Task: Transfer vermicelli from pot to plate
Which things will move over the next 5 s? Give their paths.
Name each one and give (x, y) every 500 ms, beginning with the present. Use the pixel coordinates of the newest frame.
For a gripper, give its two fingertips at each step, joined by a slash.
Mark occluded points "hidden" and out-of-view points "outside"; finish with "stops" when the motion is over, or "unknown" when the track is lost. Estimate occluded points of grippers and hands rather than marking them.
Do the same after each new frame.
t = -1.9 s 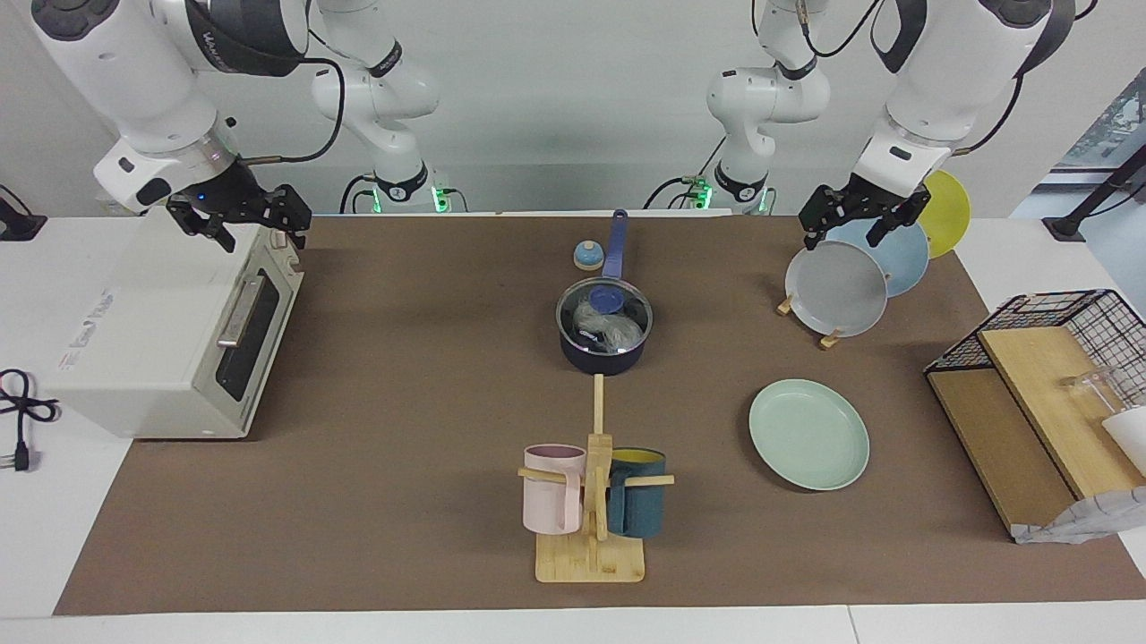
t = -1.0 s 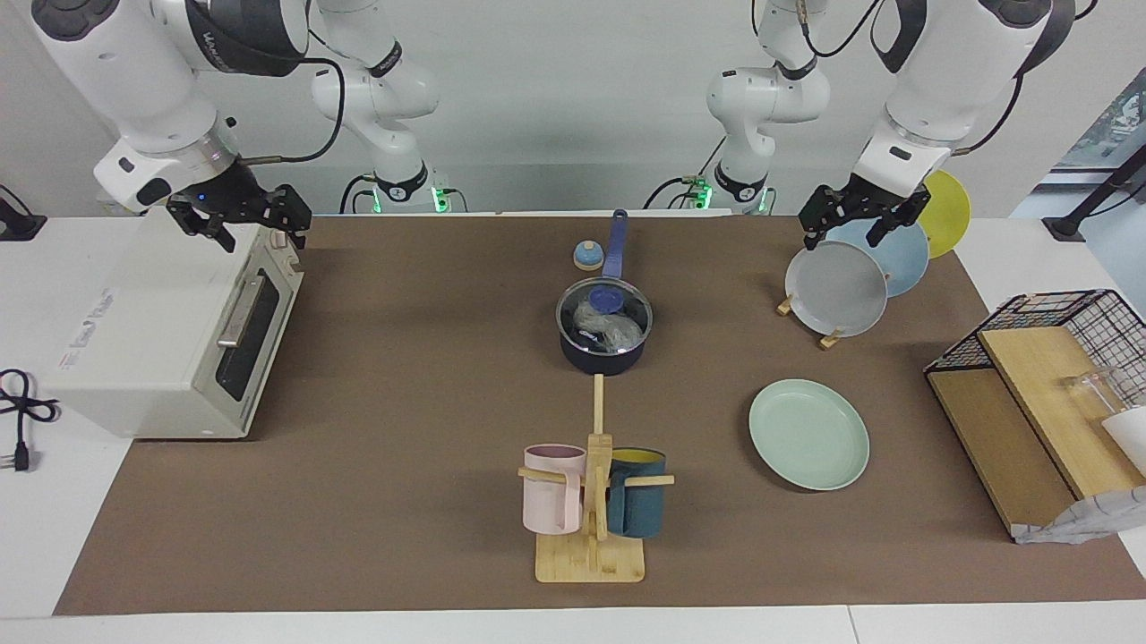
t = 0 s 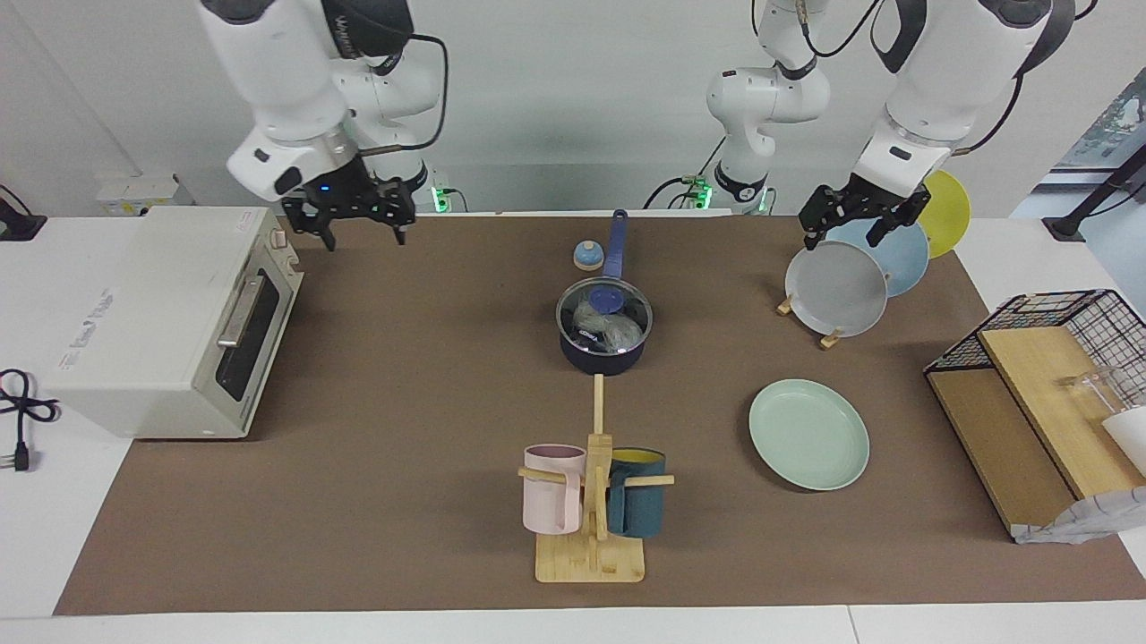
glass lid with blue knob: (603, 317) (603, 317) (603, 317) (603, 317) (603, 317) (603, 317) (604, 316) (603, 315) (516, 337) (441, 366) (391, 388)
robot's left gripper: (813, 246)/(871, 242) (813, 246)/(871, 242) (813, 246)/(871, 242) (813, 246)/(871, 242) (813, 246)/(871, 242) (813, 246)/(871, 242) (813, 246)/(871, 242) (814, 246)/(872, 242) (798, 245)/(856, 242) (645, 277)/(697, 274) (587, 321)/(633, 318)
robot's right gripper: (383, 245)/(445, 242) (535, 280)/(592, 282) (585, 291)/(638, 294) (588, 295)/(638, 298) (581, 299)/(628, 302) (585, 296)/(626, 298) (589, 297)/(621, 298) (578, 295)/(613, 296) (475, 322)/(513, 318) (378, 364)/(416, 355) (360, 377)/(396, 367)

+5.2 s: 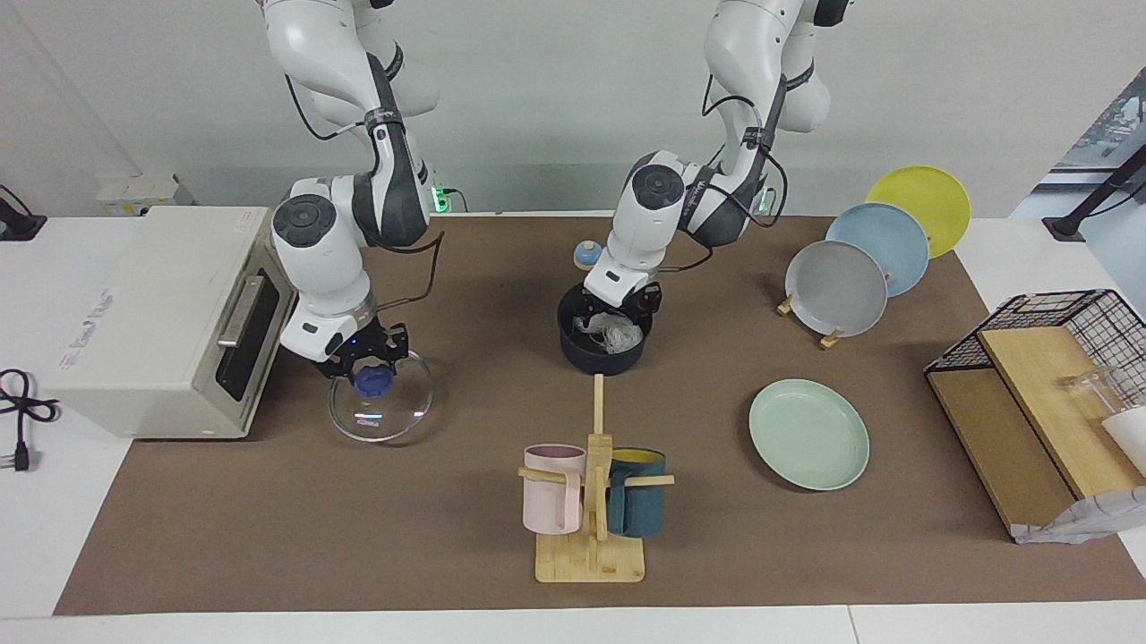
white vermicelli bundle: (607, 327) (607, 329) (605, 329) (611, 313) (656, 291) (772, 338) (816, 395) (814, 432) stops
robot's left gripper: (585, 328)/(630, 325) (579, 335)/(622, 332) (599, 338)/(609, 338) (605, 318)/(613, 317) (652, 291)/(660, 290) (800, 331)/(809, 330) (831, 407)/(839, 407) (825, 435)/(833, 435) (817, 440)/(832, 441) (836, 364)/(891, 366) (856, 266)/(915, 265)
robot's right gripper: (356, 382)/(392, 373) (361, 386)/(396, 376) (362, 387)/(398, 376) (346, 378)/(399, 363) (299, 323)/(360, 312) (271, 234)/(335, 228) (256, 243)/(319, 240) (245, 245)/(308, 243) (239, 241)/(303, 239) stops

